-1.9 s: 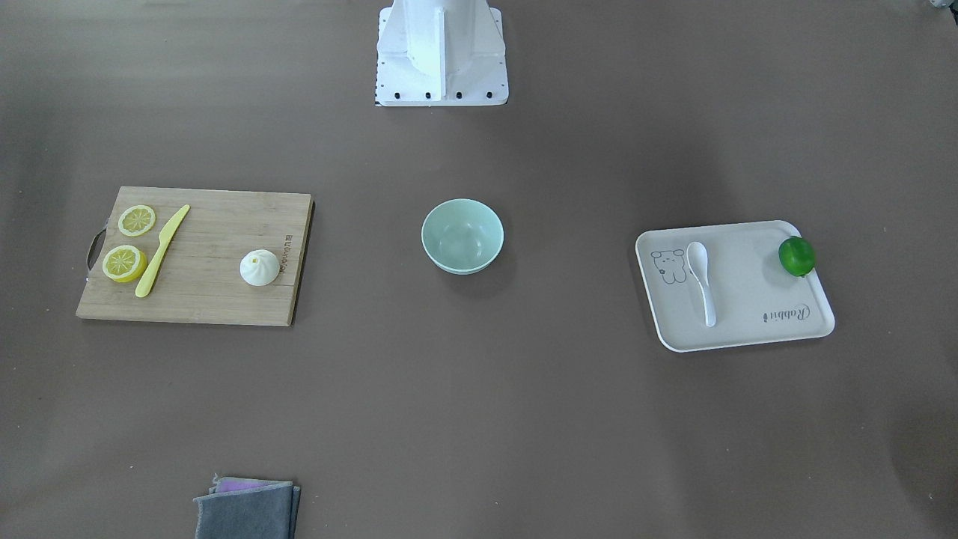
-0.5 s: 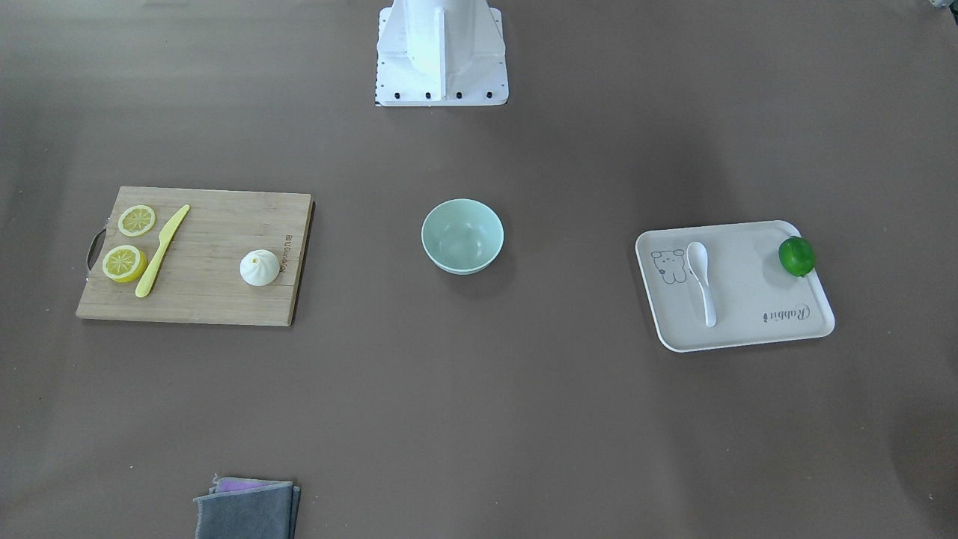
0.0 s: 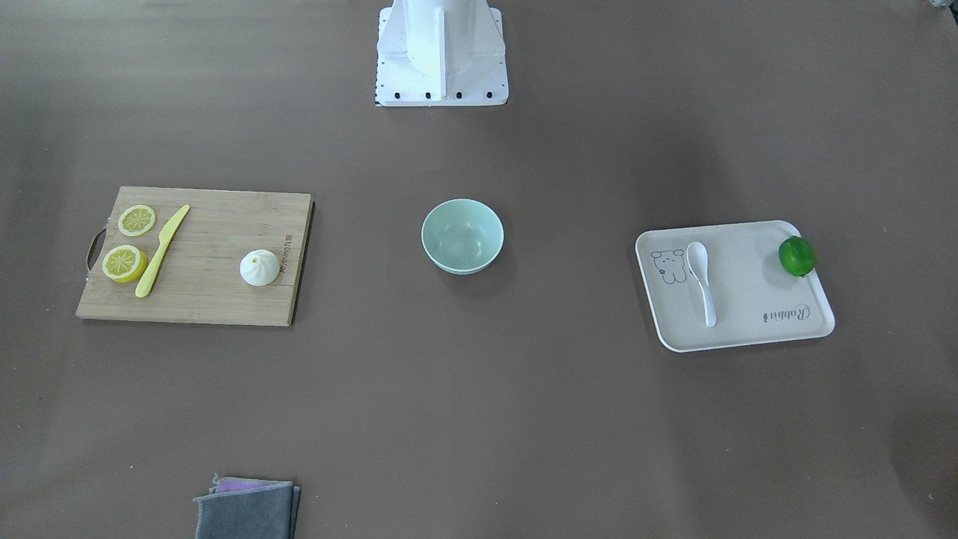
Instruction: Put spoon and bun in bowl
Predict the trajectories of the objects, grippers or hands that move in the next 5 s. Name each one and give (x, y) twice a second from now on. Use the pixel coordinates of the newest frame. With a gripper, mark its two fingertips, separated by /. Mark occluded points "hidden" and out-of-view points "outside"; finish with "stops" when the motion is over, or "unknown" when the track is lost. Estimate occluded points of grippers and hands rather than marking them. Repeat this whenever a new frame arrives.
robot's left gripper: outside outside outside outside outside outside outside outside/(918, 241) (854, 276)/(796, 264) (796, 298)/(740, 292) (753, 297)/(700, 296)

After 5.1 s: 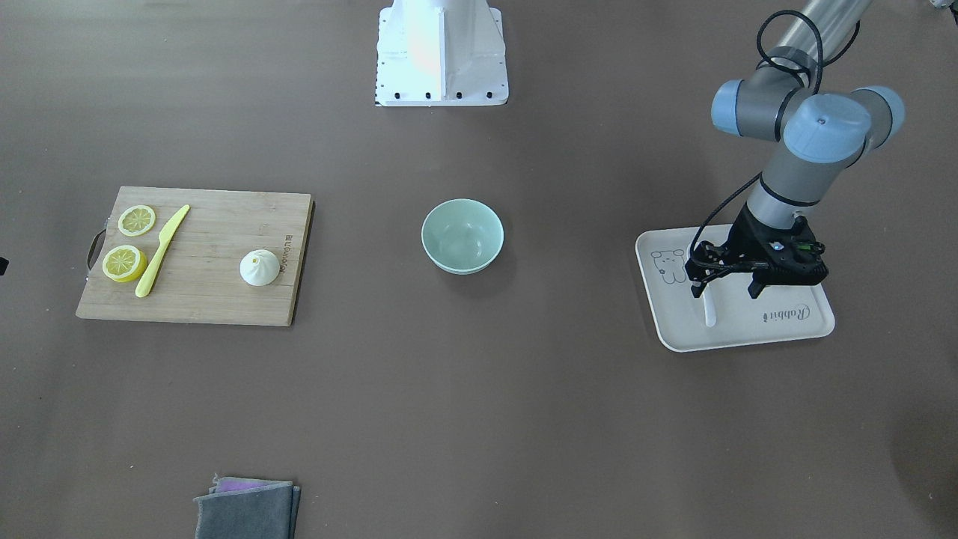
white spoon: (702, 280) (702, 280) (702, 280) (702, 280) (702, 280) (698, 280) (662, 276) (625, 273) (598, 270) (588, 269) (575, 266)
robot's left gripper: (750, 296)/(697, 295) (736, 292)/(686, 291) (733, 293)/(689, 291) (728, 297)/(695, 295) (720, 299)/(695, 297) (706, 298)/(697, 297) (685, 297)/(675, 297) (628, 294)/(617, 293) (601, 292)/(590, 292) (591, 291)/(581, 291) (586, 289)/(575, 288)
robot's right gripper: (3, 267)/outside (23, 269)/outside (29, 269)/outside (30, 269)/outside (29, 270)/outside (29, 270)/outside (52, 274)/outside (129, 273)/(70, 274) (237, 256)/(182, 259) (284, 251)/(231, 256) (276, 261)/(238, 264)

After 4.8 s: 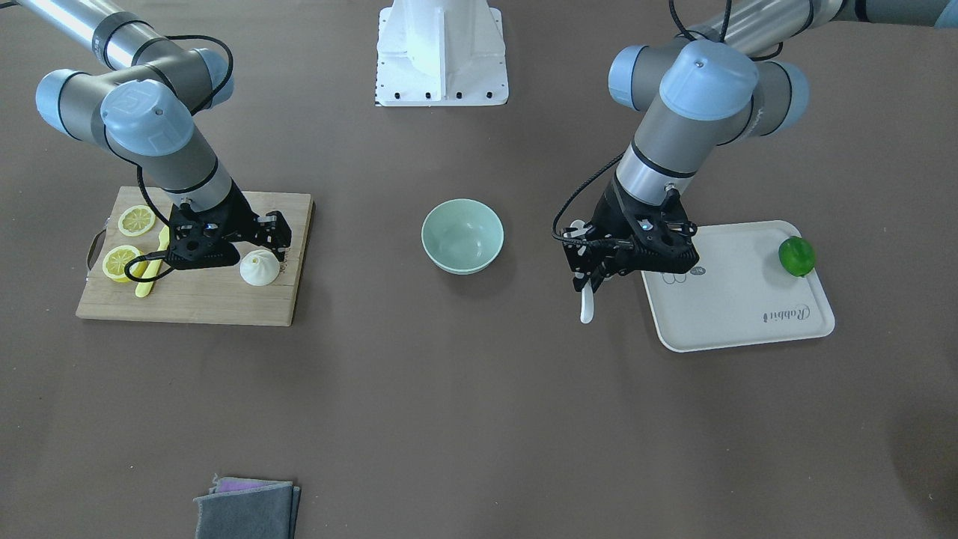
white spoon: (582, 268) (566, 263) (526, 251) (503, 252) (484, 255) (467, 259) stops
white bun: (259, 268) (256, 271) (257, 269) (265, 267) (275, 266) (289, 264) (343, 244) (390, 232) (427, 228) (464, 224) (473, 225)
robot's left gripper: (588, 290)/(578, 289) (573, 285)/(562, 284) (533, 273)/(523, 273) (482, 254)/(473, 253) (471, 248)/(461, 247) (487, 253)/(451, 249) (590, 286)/(532, 280) (803, 321)/(733, 308) (859, 321)/(786, 310) stops
robot's right gripper: (283, 257)/(234, 261) (263, 266)/(245, 267) (259, 265)/(248, 266) (265, 259)/(258, 260) (275, 259)/(268, 260) (286, 258)/(279, 259) (332, 244)/(325, 245) (412, 219)/(405, 220) (446, 219)/(439, 220) (475, 221)/(446, 225) (473, 223)/(418, 229)

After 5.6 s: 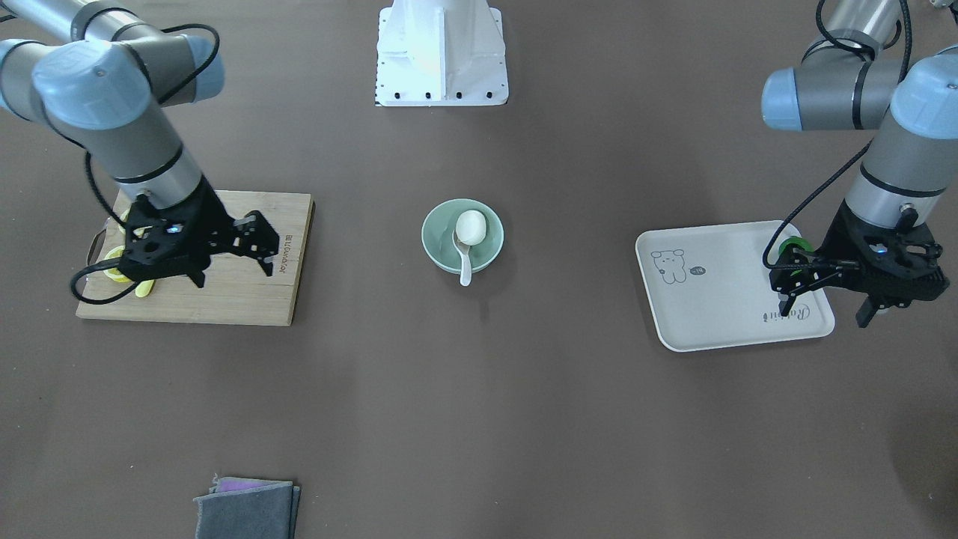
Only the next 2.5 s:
robot's left gripper: (857, 324)/(785, 313) (880, 304)/(811, 293) outside/(909, 260) outside outside outside
robot's right gripper: (270, 273)/(208, 283) (74, 287)/(3, 295) outside outside outside outside

